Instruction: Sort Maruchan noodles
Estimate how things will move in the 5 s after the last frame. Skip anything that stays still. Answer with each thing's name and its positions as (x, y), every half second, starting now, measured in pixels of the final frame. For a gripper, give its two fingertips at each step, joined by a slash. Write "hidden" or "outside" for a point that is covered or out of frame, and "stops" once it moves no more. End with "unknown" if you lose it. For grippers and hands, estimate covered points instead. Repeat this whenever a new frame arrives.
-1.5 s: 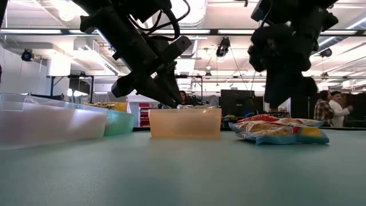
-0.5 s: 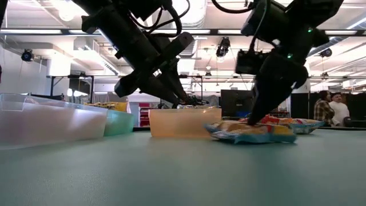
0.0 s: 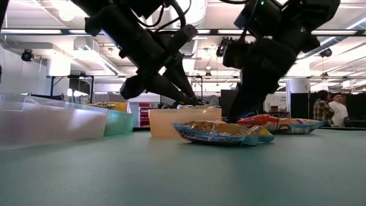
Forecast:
blue ramen packet: (223, 133) (226, 133) (229, 134) (229, 134) (226, 132) (224, 130) (225, 127) (225, 124) (224, 122) (223, 119) (222, 116)
robot's left gripper: (187, 100)/(193, 96) (206, 112)/(212, 106) (203, 131)/(209, 124) (197, 137)/(204, 131) (223, 123)/(231, 117) (217, 142)/(225, 137) (213, 143)/(221, 138) (211, 145)/(218, 140) (210, 145)/(217, 141) (210, 134)/(218, 129) (198, 110)/(206, 104)
robot's right gripper: (230, 117)/(229, 120) (235, 112)/(238, 117) (242, 116)/(245, 122) (252, 97)/(253, 105) (259, 112)/(262, 117) (257, 91)/(259, 101) (242, 90)/(248, 104) (225, 107)/(233, 121) (222, 109)/(229, 121) (223, 111)/(227, 118) (224, 108)/(226, 114)

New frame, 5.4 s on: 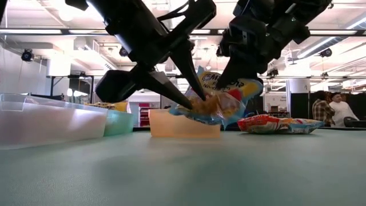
blue ramen packet: (216, 100) (204, 80) (199, 96) (196, 108) (193, 115) (189, 120) stops
yellow ramen packet: hidden hidden hidden hidden hidden hidden hidden hidden hidden (347, 139) (292, 137)
robot's left gripper: (194, 106)/(203, 99) (192, 105)/(201, 98) (192, 102)/(200, 95) (192, 102)/(200, 95) (191, 102)/(199, 96) (190, 103)/(198, 97) (184, 109)/(193, 104) (178, 117)/(186, 111) (178, 116)/(185, 111) (178, 116)/(185, 111) (175, 118)/(183, 112)
robot's right gripper: (219, 89)/(220, 95) (207, 68)/(209, 73) (201, 86)/(203, 88) (200, 108)/(202, 108) (203, 102)/(206, 101) (212, 74)/(216, 77) (260, 70)/(264, 81) outside outside outside (303, 138)/(294, 139)

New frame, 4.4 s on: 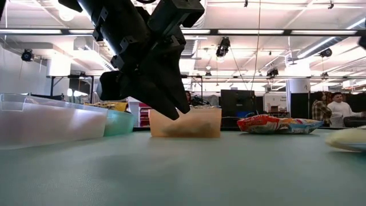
yellow ramen packet: (357, 139) (303, 137) (249, 135) (194, 133) (194, 133) (194, 134) (210, 119) (237, 106) (226, 106) (220, 107) (212, 110)
robot's left gripper: (178, 117)/(185, 111) (176, 117)/(184, 112) (172, 119)/(180, 113) (183, 113)/(192, 108) (162, 115)/(171, 111) (155, 111)/(162, 109) (158, 113)/(163, 111) (200, 92)/(207, 86) (210, 79)/(223, 64) (212, 96)/(227, 83) (205, 104)/(219, 94)
robot's right gripper: outside (345, 142)/(328, 143) (232, 117)/(234, 125) (234, 100)/(236, 106) (221, 96)/(228, 107) (210, 113)/(218, 125) (220, 123)/(229, 135) (252, 144)/(257, 151) (239, 137)/(243, 142) (228, 131)/(232, 137) (237, 138)/(241, 144)

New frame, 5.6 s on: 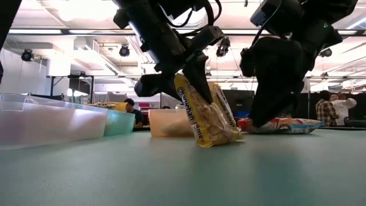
yellow ramen packet: (207, 112) (202, 87) (173, 69) (146, 73) (117, 83) (109, 99) (100, 105) (94, 109) (97, 113) stops
robot's left gripper: (199, 108)/(209, 102) (198, 85)/(206, 79) (167, 67)/(174, 64) (141, 70)/(146, 70) (112, 78)/(118, 78) (104, 94)/(110, 93) (94, 100)/(101, 98) (83, 90)/(97, 90) (88, 81)/(102, 80) (133, 85)/(144, 77) (167, 77)/(177, 68)
robot's right gripper: (252, 123)/(255, 129) (265, 113)/(267, 119) (265, 109)/(267, 114) (245, 103)/(249, 108) (243, 104)/(248, 109) (242, 104)/(247, 110) (242, 104)/(248, 110) (242, 104)/(248, 110) (244, 104)/(250, 109) (256, 104)/(262, 107) (269, 101)/(275, 104)

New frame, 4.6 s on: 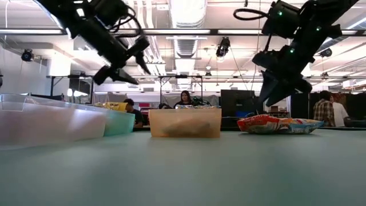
red-orange ramen packet: (265, 124) (265, 124) (265, 124) (264, 124) (262, 125) (260, 126) (260, 127) (259, 127) (257, 128) (251, 129) (245, 130)
robot's left gripper: (139, 84)/(150, 75) (175, 74)/(186, 64) (187, 78)/(199, 70) (188, 76)/(200, 68) (189, 75)/(202, 66) (188, 74)/(201, 66) (189, 74)/(202, 65) (190, 72)/(203, 63) (190, 71)/(203, 61) (190, 71)/(203, 61) (185, 75)/(199, 65)
robot's right gripper: (261, 104)/(267, 107) (273, 103)/(279, 107) (266, 104)/(273, 106) (259, 115)/(264, 114) (262, 128)/(267, 128) (251, 112)/(257, 116) (260, 108)/(254, 108) (259, 128)/(252, 125) (258, 130)/(261, 132) (239, 115)/(238, 120) (240, 85)/(239, 93)

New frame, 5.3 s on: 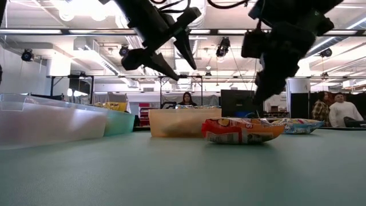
red-orange ramen packet: (242, 130) (244, 130) (255, 125) (253, 125) (252, 126) (251, 128) (250, 128) (252, 126) (222, 111) (191, 95) (160, 79)
robot's left gripper: (179, 79)/(194, 69) (179, 83)/(196, 71) (203, 100)/(221, 86) (209, 96)/(226, 80) (206, 110)/(227, 93) (221, 123)/(241, 104) (231, 126)/(250, 106) (235, 123)/(246, 112) (241, 119)/(244, 116) (221, 101)/(224, 98) (159, 72)/(161, 70)
robot's right gripper: (256, 100)/(254, 106) (267, 119)/(264, 123) (271, 132)/(269, 135) (271, 137)/(270, 138) (269, 136)/(268, 138) (277, 143)/(276, 145) (274, 141)/(273, 143) (273, 141)/(273, 142) (287, 137)/(285, 140) (300, 142)/(297, 144) (298, 141)/(295, 143)

